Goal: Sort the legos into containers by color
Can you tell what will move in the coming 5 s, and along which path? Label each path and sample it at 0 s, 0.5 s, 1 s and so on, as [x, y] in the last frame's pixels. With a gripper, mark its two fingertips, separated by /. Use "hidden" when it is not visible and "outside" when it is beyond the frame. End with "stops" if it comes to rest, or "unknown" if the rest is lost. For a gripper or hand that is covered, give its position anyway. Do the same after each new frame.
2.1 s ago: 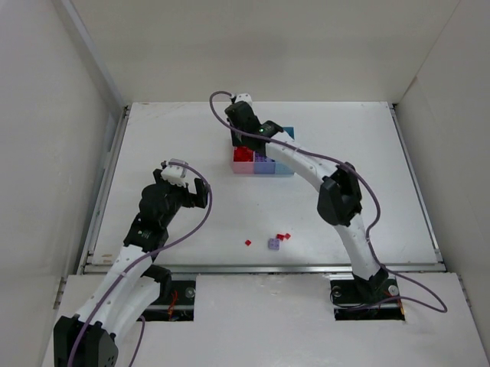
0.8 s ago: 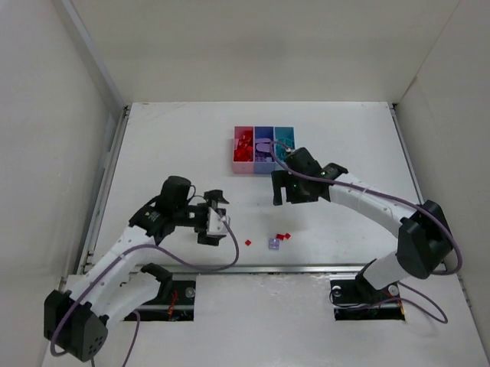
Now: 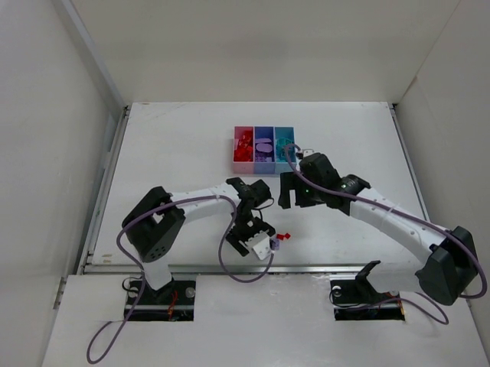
robot's left gripper: [258, 240]/[242, 251] [258, 240]/[250, 248] [253, 239]/[247, 246] [252, 242]/[248, 245] [251, 242]/[249, 245] [247, 188]/[248, 191] [249, 140]/[251, 142] [241, 137]/[251, 148] [228, 140]/[238, 154] [208, 200]/[221, 221] [203, 189]/[221, 209]
robot's right gripper: [280, 201]/[303, 198] [291, 193]/[314, 189] [292, 194]/[316, 190] [294, 193]/[317, 189] [294, 193]/[317, 189] [296, 184]/[320, 183] [293, 182]/[317, 182] [293, 180]/[317, 179] [294, 186]/[318, 185] [273, 229]/[290, 226] [265, 245]/[284, 246]

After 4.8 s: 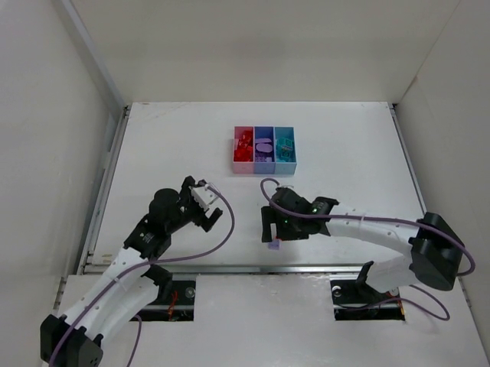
light purple lego brick: [274, 244] [274, 244] hidden hidden hidden hidden [268, 141] [268, 141] [268, 141] [268, 141] hidden
robot's left gripper: [204, 189]/[222, 210] [203, 189]/[221, 208] [203, 188]/[221, 207] [197, 183]/[217, 202] [191, 182]/[212, 198] [187, 182]/[209, 197] stops
robot's right gripper: [263, 239]/[287, 238] [268, 245]/[283, 247] [266, 244]/[275, 244] [245, 152]/[254, 152] [256, 139]/[264, 138] [250, 139]/[273, 135] [258, 170]/[281, 161] [268, 240]/[284, 227] [269, 239]/[282, 231] [274, 240]/[275, 239] [244, 176]/[247, 175]

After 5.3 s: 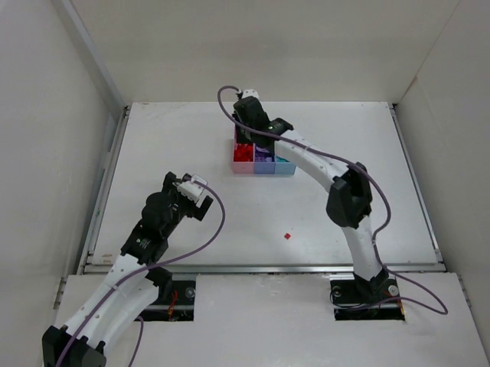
robot's right gripper: [238, 135]/[241, 135] [231, 141]/[251, 137] [255, 157]/[279, 153] [280, 229]/[304, 227] [281, 234]/[293, 232] [281, 237]/[288, 235] [282, 237]/[285, 236] [275, 219]/[279, 218] [243, 153]/[246, 152] [245, 141]/[248, 140] [235, 144]/[254, 139]

